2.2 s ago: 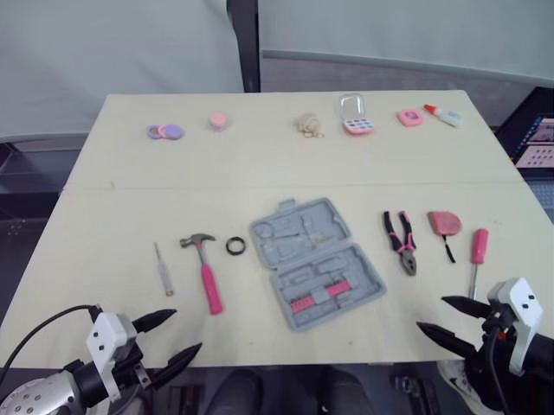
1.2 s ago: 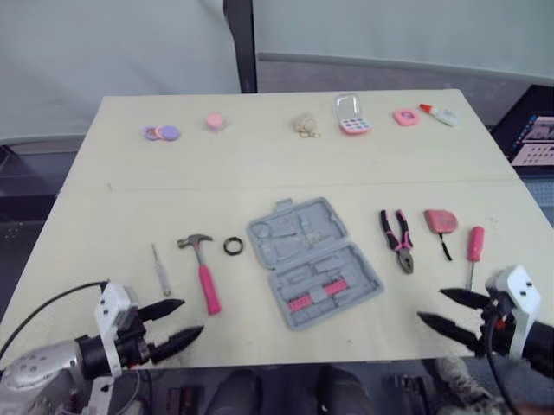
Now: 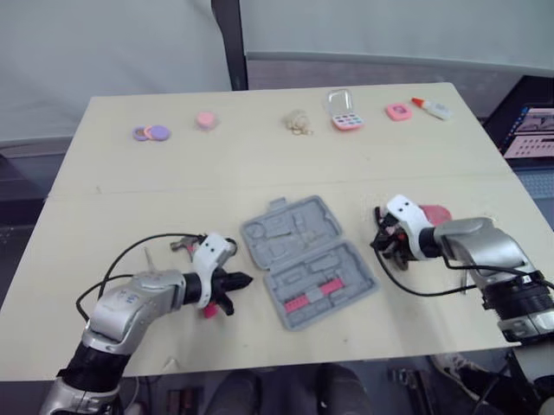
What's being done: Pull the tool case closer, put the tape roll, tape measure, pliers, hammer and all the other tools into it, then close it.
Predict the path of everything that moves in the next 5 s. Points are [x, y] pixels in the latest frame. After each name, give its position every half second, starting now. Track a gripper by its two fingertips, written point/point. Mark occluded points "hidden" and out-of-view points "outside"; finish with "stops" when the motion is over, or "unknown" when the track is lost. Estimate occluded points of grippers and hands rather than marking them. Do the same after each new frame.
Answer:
grey tool case: [307, 262] [305, 262] [305, 263] [303, 272] [301, 290] [301, 306] [303, 314] [304, 317] stops
left gripper: [252, 277]/[253, 279] [261, 277]/[261, 280] [265, 272]/[265, 275] [263, 275]/[262, 277] [256, 286]/[255, 288] [254, 299]/[253, 301] [256, 306]/[255, 308] [256, 310]/[255, 312] [250, 310]/[249, 312] [223, 309]/[223, 311] [177, 304]/[177, 307]
right gripper: [371, 242]/[370, 245] [348, 237]/[347, 239] [340, 238]/[339, 240] [339, 252]/[339, 255] [339, 276]/[339, 279] [341, 295]/[341, 298] [344, 303]/[344, 306] [345, 307]/[345, 310] [349, 307]/[349, 310] [372, 305]/[372, 308] [410, 302]/[410, 304]

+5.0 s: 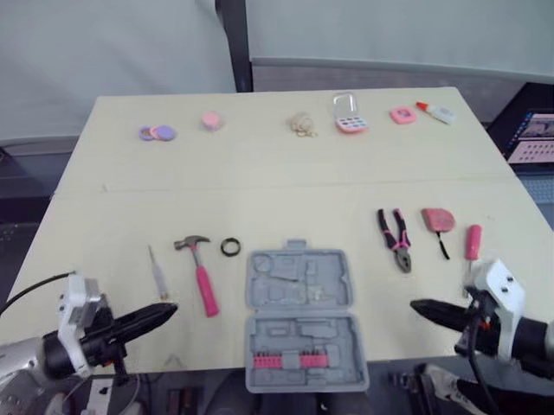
left gripper: [177, 304]/[177, 307] [138, 343]/[142, 350] [131, 331]/[153, 363] [146, 324]/[171, 351] [153, 307]/[175, 340] [181, 256]/[194, 293] [211, 247]/[211, 280] [225, 244]/[220, 272] [229, 242]/[227, 268] [228, 246]/[226, 266] [226, 253]/[224, 258]
right gripper: [410, 302]/[410, 304] [420, 325]/[417, 330] [430, 312]/[406, 340] [435, 283]/[409, 317] [428, 283]/[403, 320] [428, 279]/[404, 316] [433, 285]/[408, 322] [438, 289]/[411, 326] [441, 288]/[413, 325] stops

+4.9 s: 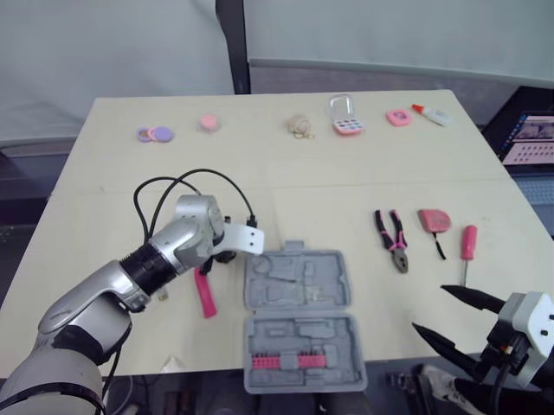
black tape roll: [226, 252] [225, 247] [250, 255] [261, 259] [262, 261] stops
left gripper: [227, 254]/[225, 259] [222, 250]/[221, 254] [248, 258]/[246, 262] [259, 263]/[258, 267] [262, 265]/[260, 269] [263, 266]/[261, 271] [262, 265]/[261, 271] [266, 265]/[263, 275] [265, 260]/[264, 268] [251, 240]/[254, 249] [250, 253]/[251, 263]
right gripper: [441, 286]/[411, 322] [448, 290]/[418, 326] [457, 294]/[428, 330] [465, 298]/[435, 335] [469, 298]/[438, 335] [473, 298]/[441, 335] [476, 297]/[443, 335] [476, 298]/[443, 335] [476, 296]/[443, 332] [476, 290]/[442, 325] [473, 290]/[439, 324]

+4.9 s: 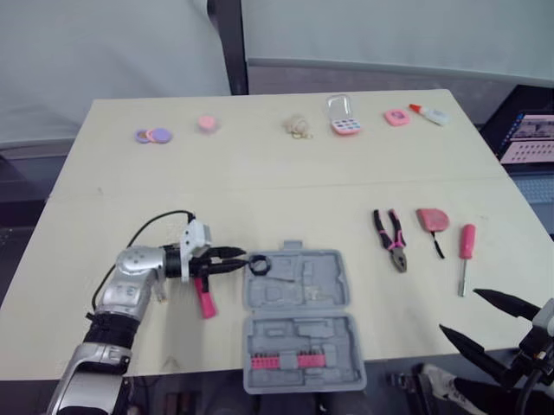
left gripper: [247, 252]/[248, 262] [261, 256]/[263, 267] [265, 257]/[267, 269] [247, 268]/[248, 280] [216, 287]/[217, 299] [185, 307]/[186, 317] [184, 309]/[185, 319] [189, 307]/[191, 318] [181, 319]/[185, 330] [168, 306]/[183, 337] [160, 302]/[178, 345]
right gripper: [473, 290]/[439, 324] [475, 292]/[440, 325] [476, 292]/[441, 325] [472, 289]/[437, 322] [465, 284]/[432, 318] [458, 279]/[426, 313] [448, 275]/[419, 311] [437, 271]/[412, 309] [426, 278]/[404, 316] [426, 293]/[405, 327] [427, 292]/[405, 327]

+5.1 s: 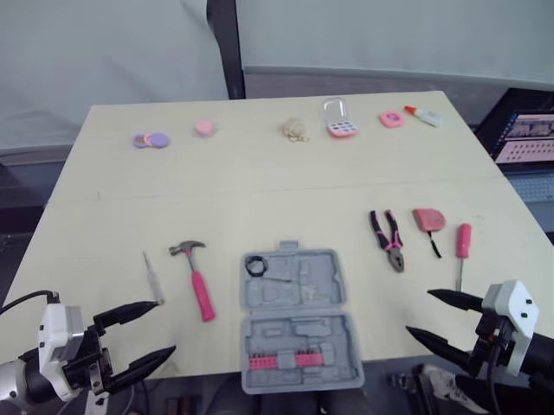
pink tape measure: [428, 220] [428, 220] [427, 218] [427, 218] [422, 215] [422, 215] [422, 215] [422, 215] [422, 227] [422, 258] [416, 281]
left gripper: [159, 303]/[177, 347] [186, 295]/[196, 350] [200, 287]/[208, 343] [200, 292]/[209, 348] [199, 297]/[211, 353] [197, 300]/[210, 355] [197, 297]/[210, 353] [197, 297]/[211, 352] [200, 300]/[212, 355] [209, 295]/[217, 351] [212, 293]/[220, 348]
right gripper: [427, 291]/[405, 326] [436, 289]/[410, 322] [460, 259]/[428, 271] [448, 239]/[417, 246] [440, 235]/[412, 240] [434, 233]/[404, 236] [429, 232]/[409, 233] [422, 232]/[418, 233] [423, 245]/[420, 246] [421, 277]/[417, 279] [411, 299]/[408, 302]

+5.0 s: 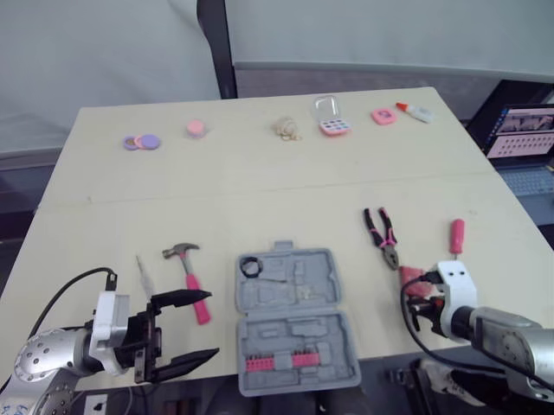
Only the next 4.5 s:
pink tape measure: [416, 281] [414, 291] [412, 301] [411, 307] [411, 307] [410, 306] [409, 305] stops
left gripper: [212, 293]/[220, 348] [212, 299]/[218, 355] [211, 305]/[216, 362] [211, 310]/[214, 368] [210, 311]/[211, 370] [197, 305]/[198, 363] [185, 300]/[185, 356] [178, 299]/[177, 357] [175, 300]/[172, 363] [176, 304]/[173, 366]
right gripper: [411, 299]/[408, 302] [411, 310]/[407, 313] [410, 321]/[407, 324] [411, 328]/[407, 331] [412, 324]/[408, 331] [416, 309]/[411, 330] [419, 293]/[414, 329] [417, 286]/[416, 328] [411, 286]/[416, 326] [408, 281]/[412, 320]

